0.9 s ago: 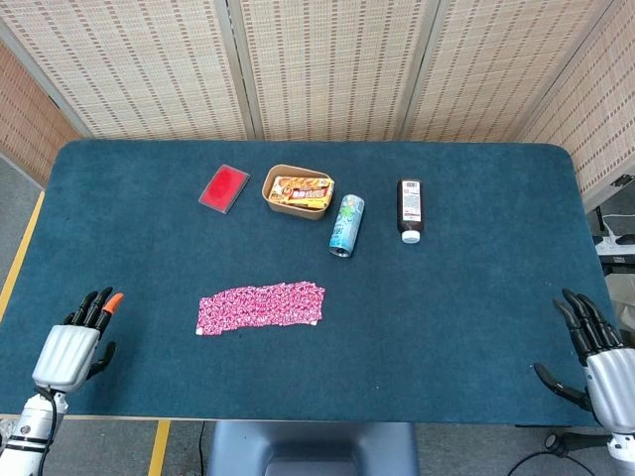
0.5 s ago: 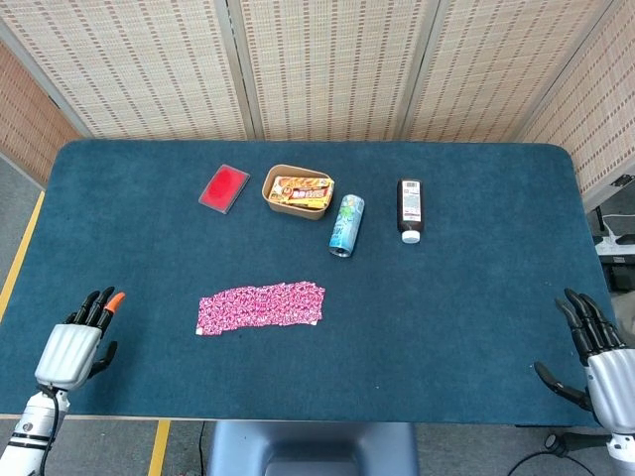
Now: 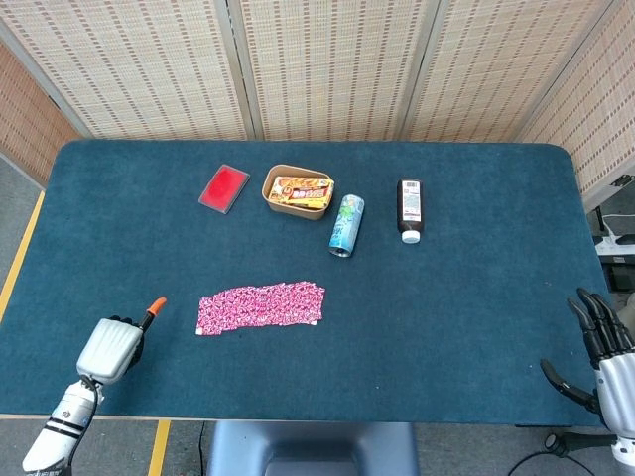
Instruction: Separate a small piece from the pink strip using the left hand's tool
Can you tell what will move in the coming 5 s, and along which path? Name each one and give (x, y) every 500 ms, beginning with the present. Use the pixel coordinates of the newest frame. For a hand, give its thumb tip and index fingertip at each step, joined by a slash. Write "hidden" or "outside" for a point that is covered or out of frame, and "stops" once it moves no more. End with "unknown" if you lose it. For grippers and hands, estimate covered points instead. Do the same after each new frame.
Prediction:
pink patterned playing card: (209, 316) (209, 316) (209, 316) (209, 314) (199, 310) (172, 307) (163, 311) stops
pink patterned playing card: (224, 311) (224, 311) (224, 311) (224, 311) (224, 311) (224, 311) (224, 311) (224, 311) (224, 311) (221, 306) (210, 291)
left robot hand: (141, 342)/(164, 299) (185, 349)/(209, 308) (189, 350)/(212, 314) (189, 350)/(212, 314) (180, 349)/(202, 311) (157, 346)/(174, 307) (154, 344)/(170, 306) (189, 354)/(214, 317) (201, 347)/(223, 313) (199, 344)/(220, 308) (191, 329)/(209, 294)

